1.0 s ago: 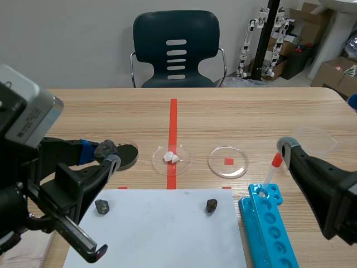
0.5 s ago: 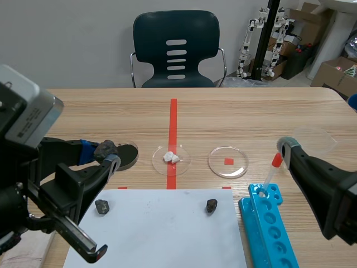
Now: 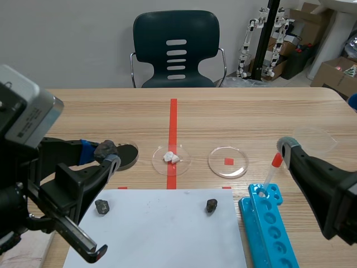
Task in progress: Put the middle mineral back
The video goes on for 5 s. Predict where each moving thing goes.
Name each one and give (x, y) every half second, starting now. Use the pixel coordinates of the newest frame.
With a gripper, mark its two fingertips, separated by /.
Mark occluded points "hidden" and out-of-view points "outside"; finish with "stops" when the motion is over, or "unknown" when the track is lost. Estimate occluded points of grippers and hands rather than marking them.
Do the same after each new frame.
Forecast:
dark gray mineral rock: (105, 151) (105, 151) (101, 170) (113, 188) (129, 206) hidden hidden hidden hidden hidden hidden
robot's left gripper: (103, 153)/(111, 159) (103, 153)/(111, 159) (101, 162)/(110, 167) (96, 208)/(104, 212) (126, 211)/(133, 214) (161, 206)/(168, 209) (164, 203)/(170, 205) (163, 203)/(169, 205) (155, 206)/(161, 208) (155, 208)/(161, 210) (143, 204)/(164, 210)

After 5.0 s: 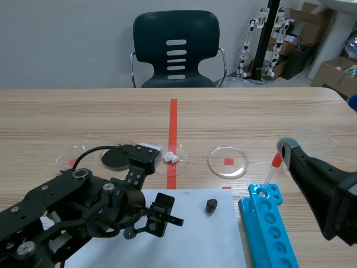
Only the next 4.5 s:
robot's left gripper: (143, 204)/(164, 210) (134, 201)/(172, 212) (128, 185)/(170, 199) (96, 179)/(149, 209) (82, 157)/(140, 187) stops

